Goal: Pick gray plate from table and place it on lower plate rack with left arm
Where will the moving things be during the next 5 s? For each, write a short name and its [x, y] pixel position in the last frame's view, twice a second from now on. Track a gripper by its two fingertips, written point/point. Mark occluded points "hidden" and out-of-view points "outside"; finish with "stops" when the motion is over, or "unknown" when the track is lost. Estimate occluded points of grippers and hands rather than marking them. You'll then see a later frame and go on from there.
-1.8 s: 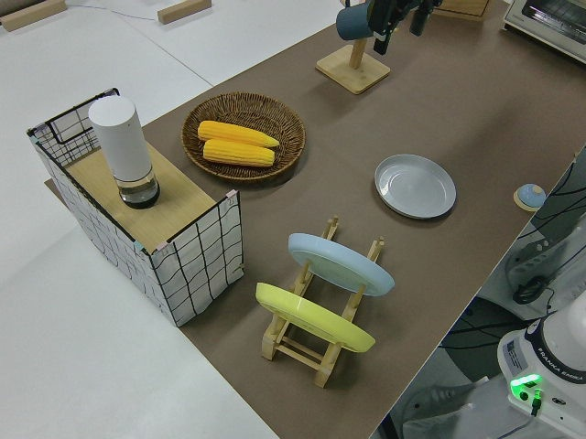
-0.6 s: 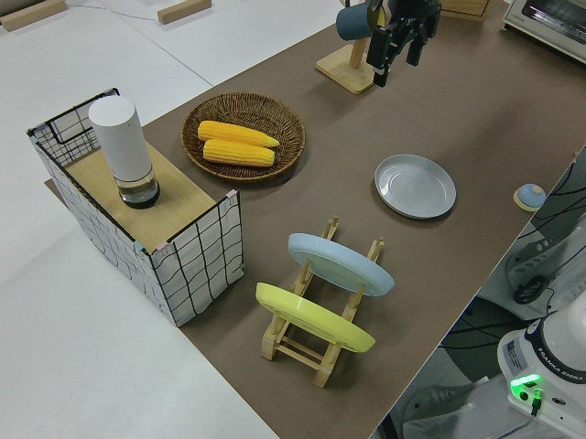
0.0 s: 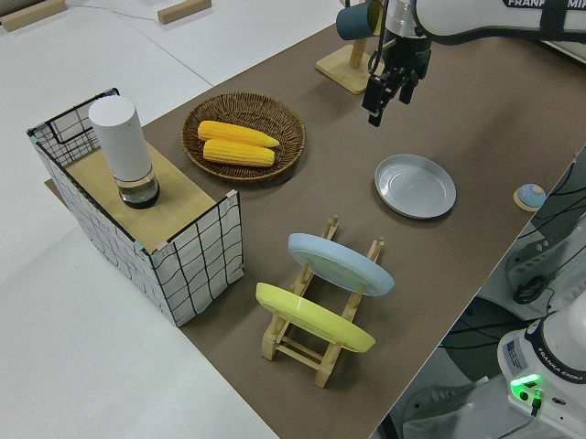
gray plate: [415, 187] [415, 187] [415, 187] [415, 187] [415, 187] [416, 186] [420, 181] [423, 167] [426, 146] [430, 126] [429, 108]
black robot gripper: [375, 123]/[405, 102] [378, 153]/[406, 131] [381, 183]/[408, 160] [382, 199]/[407, 177] [382, 206]/[406, 185] [383, 211]/[403, 193] [387, 206]/[397, 197] [391, 192]/[396, 186] [393, 171]/[399, 166] [395, 150]/[402, 146] [396, 132]/[403, 127]

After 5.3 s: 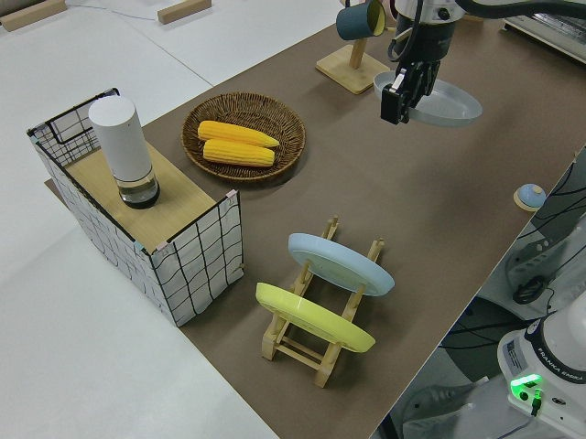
gray plate: [428, 99] [419, 125] [409, 152] [396, 177] [383, 202] [374, 218] [370, 223] [367, 226] [363, 225] stops
black robot gripper: [396, 122]/[404, 118] [398, 137]/[404, 132] [398, 154]/[404, 147] [390, 177]/[395, 170] [382, 201]/[387, 193] [378, 213]/[383, 205] [377, 214]/[382, 203] [374, 199]/[380, 184] [367, 150]/[375, 132] [375, 104]/[386, 82] [399, 60]/[416, 38]

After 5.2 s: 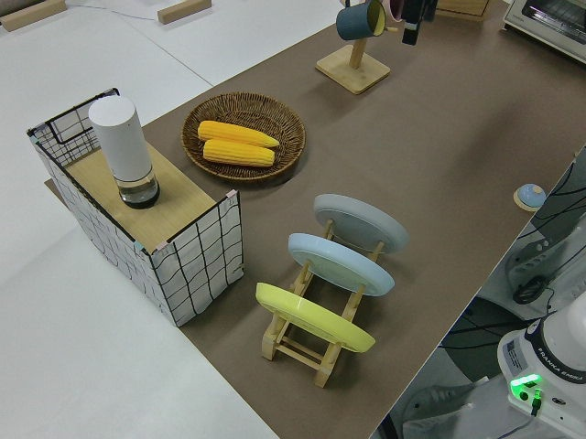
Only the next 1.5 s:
black robot gripper: [409, 43]/[428, 20] [421, 36]/[442, 12] [412, 58]/[434, 32] [410, 63]/[432, 36]

